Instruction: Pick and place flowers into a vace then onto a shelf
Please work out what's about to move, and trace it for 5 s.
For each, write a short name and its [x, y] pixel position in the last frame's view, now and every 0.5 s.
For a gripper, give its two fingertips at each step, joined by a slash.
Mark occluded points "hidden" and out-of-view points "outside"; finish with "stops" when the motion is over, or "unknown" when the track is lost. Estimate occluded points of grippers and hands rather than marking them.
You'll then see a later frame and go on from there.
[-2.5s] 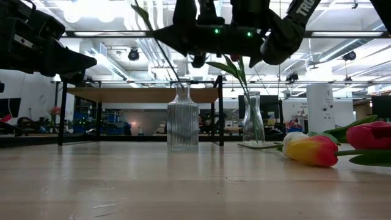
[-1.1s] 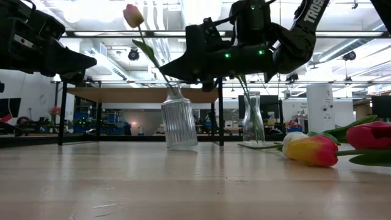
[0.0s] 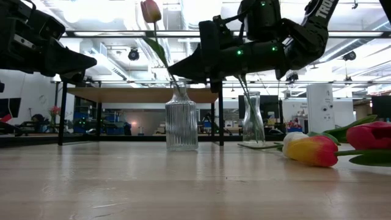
peach-pink tulip: [165, 62] [170, 67] [173, 69] stops
robot's right gripper: [169, 70]/[169, 70] [170, 70]/[173, 75] [178, 47]/[181, 57] [205, 9]/[207, 23] [207, 2]/[207, 16] outside/[209, 3] outside [241, 9]/[232, 10] outside outside/[327, 6] [367, 76]/[355, 83]

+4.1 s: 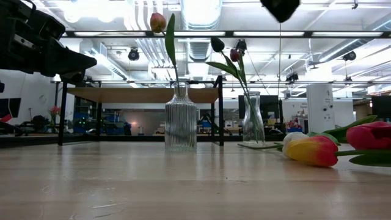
yellow and red tulip: [351, 153] [351, 153] [351, 153] [351, 153] [352, 154] [355, 154] [355, 154] [356, 153] [357, 154] [357, 152] [352, 127]
robot's right gripper: outside outside/[346, 30] [331, 77]/[328, 81] [296, 90]/[297, 93] [342, 116]/[329, 120] [368, 166]/[352, 161] [352, 121]/[342, 124] [370, 159]/[357, 156] [372, 170]/[363, 167] [367, 168]/[367, 167] [361, 145]/[361, 145]

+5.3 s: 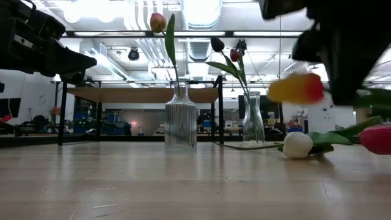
yellow and red tulip: [345, 94] [318, 62] [281, 37] [228, 21] [175, 6] [174, 12] [172, 18] [172, 25] [175, 33] [177, 41] [178, 47]
robot's right gripper: [340, 101]/[339, 101] [266, 28]/[266, 28] outside outside outside outside outside outside [173, 4]/[173, 4] [174, 8]/[174, 8] [179, 6]/[186, 14]

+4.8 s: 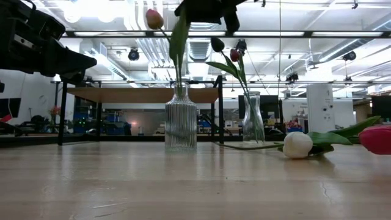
yellow and red tulip: [179, 46] [177, 48] [173, 50] [164, 55] stops
robot's right gripper: [177, 14]/[180, 19] [187, 6]/[196, 17] [208, 13]/[216, 24] [236, 32]/[239, 43] [257, 75]/[259, 80] [276, 105]/[283, 104] [273, 104]/[254, 99] [274, 107]/[250, 99] [265, 115]/[240, 107] [277, 140]/[254, 133] [271, 154]/[247, 144]

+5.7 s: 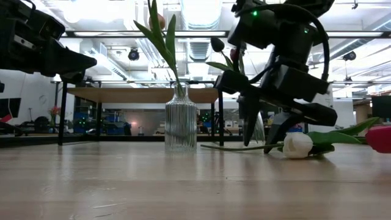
crimson tulip: [325, 139] [302, 139] [285, 137] [241, 84] [215, 30] [200, 11] [183, 15] [181, 20] [182, 38] [182, 50] [180, 59]
white tulip: [307, 145] [282, 147] [271, 147] [266, 148] stops
robot's right gripper: [268, 162]/[251, 157] [263, 162]/[262, 162] [259, 153]/[259, 153] [246, 124]/[246, 124] [217, 36]/[217, 36] outside outside [180, 5]/[180, 5] [179, 40]/[179, 40] [180, 57]/[180, 57] [182, 60]/[182, 65]

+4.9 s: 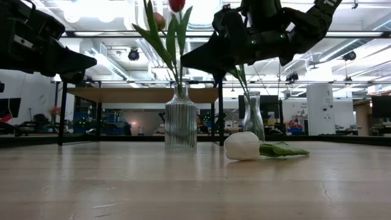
crimson tulip: [181, 58] [178, 62] [175, 66] stops
white tulip: [265, 148] [265, 148] [265, 148] [266, 147] [265, 144] [257, 106] [236, 11] [237, 21] [239, 32] [247, 43] [248, 46]
robot's right gripper: [181, 59]/[181, 62] [221, 58]/[214, 64] [302, 85]/[276, 93] [304, 157]/[281, 155] [290, 158]/[282, 157] [272, 123]/[272, 123] outside [231, 9]/[231, 9] [232, 22]/[232, 22] [243, 32]/[243, 32] [243, 33]/[243, 34]

